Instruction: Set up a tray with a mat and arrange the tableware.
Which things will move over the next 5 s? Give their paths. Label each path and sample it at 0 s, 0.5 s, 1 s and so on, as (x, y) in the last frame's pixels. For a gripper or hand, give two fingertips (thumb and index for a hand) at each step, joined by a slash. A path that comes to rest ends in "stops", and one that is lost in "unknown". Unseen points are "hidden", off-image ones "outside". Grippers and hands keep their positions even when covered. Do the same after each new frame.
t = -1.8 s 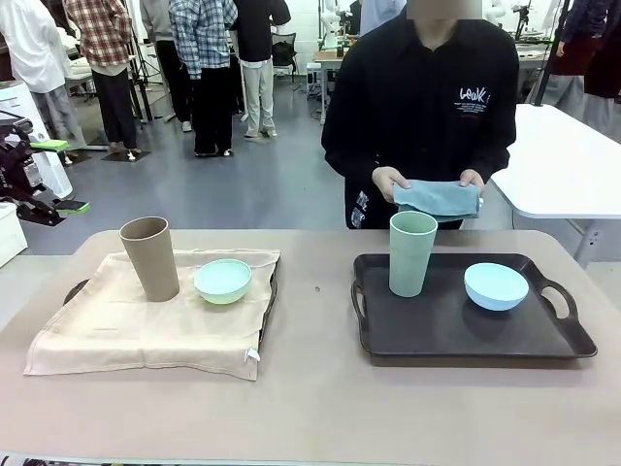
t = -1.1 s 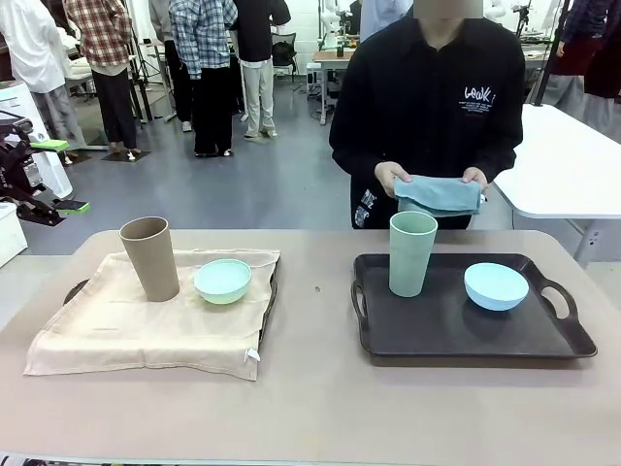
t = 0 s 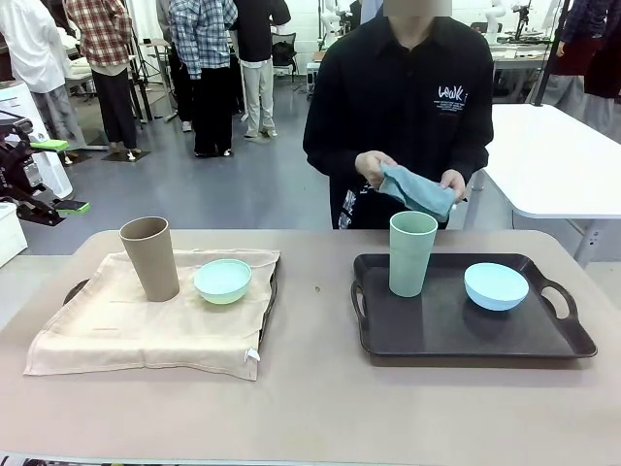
teal cloth mat: (417, 192) (402, 181) (399, 177) (422, 177) (428, 179) (424, 180) (422, 179) (414, 179) (417, 176) (414, 176) (397, 172)
hand on the left: (395, 164)/(387, 178) (412, 147)/(414, 154) (416, 140)/(420, 147) (420, 133)/(423, 143) (422, 130)/(425, 148) (420, 132)/(424, 153) (411, 134)/(422, 149) (396, 139)/(403, 150) (374, 144)/(380, 153) (361, 122)/(366, 132) (387, 102)/(392, 111)
hand on the right: (442, 186)/(451, 197) (434, 164)/(440, 193) (424, 146)/(423, 153) (432, 139)/(433, 149) (428, 139)/(431, 149) (419, 140)/(424, 150) (414, 136)/(422, 146) (439, 138)/(440, 147) (474, 138)/(470, 147) (482, 154)/(484, 164) (441, 153)/(447, 166)
robot's left gripper: (64, 151)/(84, 207) (64, 151)/(84, 207) (133, 118)/(142, 163) (265, 160)/(247, 160) (257, 161)/(243, 161) (322, 195)/(319, 174) (325, 195)/(323, 173) (342, 234)/(352, 210) (347, 237)/(361, 214) (360, 243)/(364, 220) (366, 250)/(368, 228)
robot's right gripper: outside outside outside outside/(599, 176) outside/(596, 176) (588, 220)/(535, 204) (575, 221)/(527, 204) (558, 231)/(512, 216) (557, 237)/(511, 221) (558, 254)/(511, 246) (539, 268)/(493, 262)

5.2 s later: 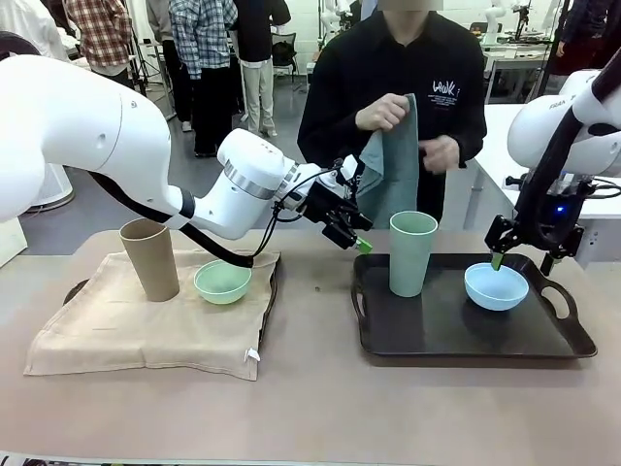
light green cup: (411, 253) (411, 253) (411, 253) (411, 253) (411, 253) (414, 252) (414, 252) (416, 252) (416, 251) (421, 224) (440, 151)
light blue bowl: (496, 286) (496, 286) (496, 286) (496, 286) (496, 286) (496, 286) (496, 286) (496, 286) (487, 280) (493, 254) (527, 163)
teal cloth mat: (390, 169) (401, 173) (412, 178) (381, 184) (392, 185) (391, 181) (392, 184) (394, 186) (404, 185) (421, 185) (418, 161)
hand on the left: (405, 100)/(409, 109) (401, 108)/(404, 119) (397, 115)/(399, 129) (404, 127)/(403, 137) (408, 120)/(402, 131) (412, 118)/(405, 130) (412, 127)/(406, 137) (409, 131)/(403, 139) (396, 130)/(391, 136) (368, 126)/(365, 134) (344, 107)/(343, 116)
hand on the right: (419, 145)/(425, 159) (431, 138)/(431, 150) (442, 131)/(436, 141) (416, 130)/(418, 139) (407, 114)/(410, 129) (415, 116)/(411, 128) (418, 128)/(411, 139) (416, 132)/(408, 142) (431, 127)/(424, 137) (470, 121)/(465, 133) (506, 84)/(500, 99)
robot's left gripper: (369, 250)/(371, 228) (373, 245)/(375, 223) (373, 246)/(375, 224) (380, 250)/(381, 228) (392, 267)/(393, 245) (405, 268)/(408, 246) (412, 274)/(417, 252) (421, 268)/(423, 261) (419, 269)/(422, 256) (422, 245)/(425, 222) (438, 180)/(437, 151)
robot's right gripper: (542, 273)/(496, 267) (544, 285)/(498, 278) (546, 284)/(499, 278) (546, 279)/(500, 275) (544, 286)/(498, 283) (538, 287)/(494, 284) (531, 285)/(493, 283) (520, 289)/(499, 288) (511, 288)/(506, 287) (520, 254)/(518, 254) (559, 162)/(556, 163)

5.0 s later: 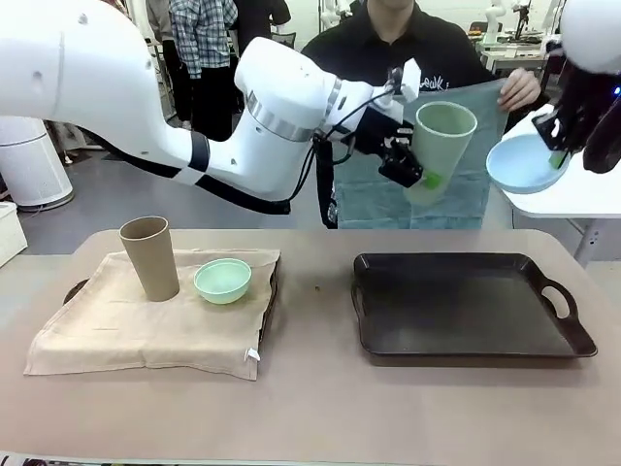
light green cup: (440, 151) (444, 137) (444, 139) (444, 138) (444, 138) (444, 138) (444, 138) (442, 142) (424, 177) (414, 200) (415, 214)
light blue bowl: (527, 163) (530, 147) (530, 148) (530, 148) (530, 148) (530, 148) (530, 148) (530, 156) (532, 208) (531, 237) (514, 250)
teal cloth mat: (418, 161) (438, 198) (460, 263) (465, 299) (464, 318) stops
hand on the left: (344, 107)/(343, 116) (347, 167)/(348, 177) (362, 257)/(363, 269) (356, 280)/(356, 291) (337, 267)/(335, 276) (351, 253)/(344, 259) (352, 244)/(344, 249) (383, 209)/(379, 218) (395, 190)/(397, 202) (380, 200)/(380, 213) (360, 213)/(356, 227)
hand on the right: (506, 84)/(500, 99) (545, 147)/(545, 163) (587, 250)/(588, 263) (585, 273)/(585, 285) (552, 253)/(555, 264) (517, 249)/(527, 254) (507, 245)/(519, 245) (464, 215)/(465, 221) (436, 196)/(432, 203) (438, 195)/(434, 205) (438, 209)/(435, 220)
robot's left gripper: (438, 180)/(437, 151) (442, 165)/(440, 132) (441, 171)/(439, 139) (442, 169)/(439, 137) (442, 169)/(439, 137) (442, 169)/(439, 137) (442, 169)/(439, 137) (442, 169)/(439, 137) (426, 207)/(421, 180) (423, 217)/(417, 192) (419, 245)/(414, 220)
robot's right gripper: (559, 162)/(556, 163) (561, 148)/(558, 148) (561, 148)/(559, 148) (561, 148)/(559, 148) (561, 148)/(559, 148) (561, 148)/(559, 148) (561, 148)/(559, 148) (561, 148)/(559, 148) (561, 218)/(558, 218) (561, 233)/(559, 233) (543, 261)/(541, 261)

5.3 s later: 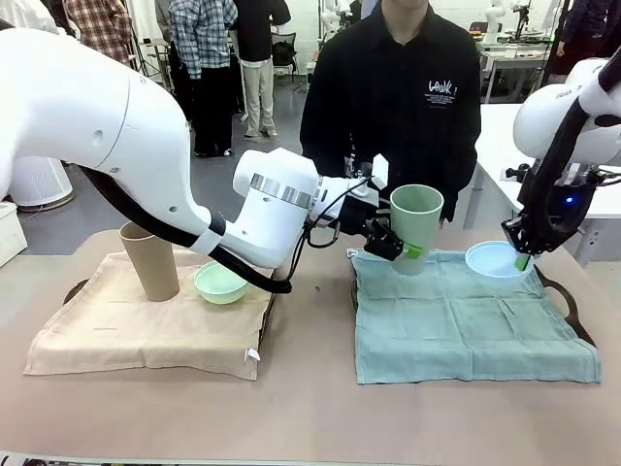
light green cup: (414, 227) (412, 244) (407, 248) (406, 253) (408, 257) stops
light blue bowl: (499, 264) (489, 275) (489, 284) stops
robot's left gripper: (419, 252)/(415, 226) (417, 269)/(416, 242) (412, 272)/(410, 245) (413, 277)/(409, 254) (411, 280)/(406, 254) (399, 292)/(395, 268) (366, 274)/(358, 250) (290, 231)/(273, 203) (199, 181)/(160, 152) (222, 189)/(188, 161) (221, 186)/(187, 157)
robot's right gripper: (524, 269)/(522, 269) (511, 279)/(509, 279) (511, 288)/(509, 288) (512, 287)/(507, 286) (518, 286)/(501, 285) (536, 264)/(498, 264) (559, 240)/(516, 241) (560, 245)/(516, 249) stops

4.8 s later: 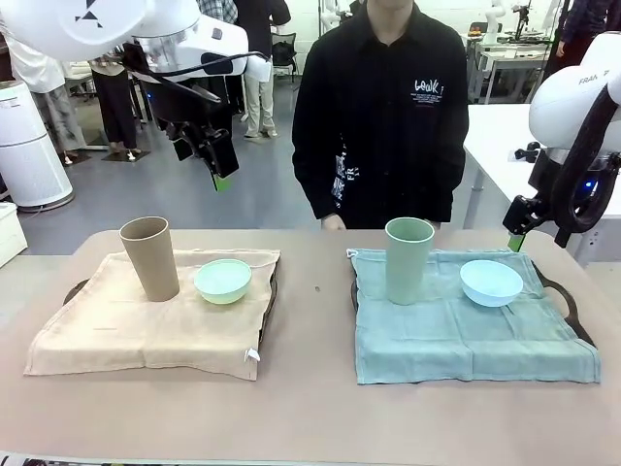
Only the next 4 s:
hand on the left: (344, 229)/(338, 239) (343, 229)/(336, 240) (338, 230)/(332, 241) (330, 231)/(324, 243) (323, 231)/(317, 244) (323, 232)/(317, 245) outside outside (322, 233)/(316, 246)
robot's left gripper: (221, 186)/(187, 158) (201, 175)/(160, 154) (71, 135)/(20, 131) (110, 138)/(64, 137) (9, 91)/(7, 133) (9, 95)/(14, 141) outside outside outside
robot's right gripper: (558, 245)/(514, 249) (562, 237)/(517, 238) outside outside/(613, 220) outside outside outside stops

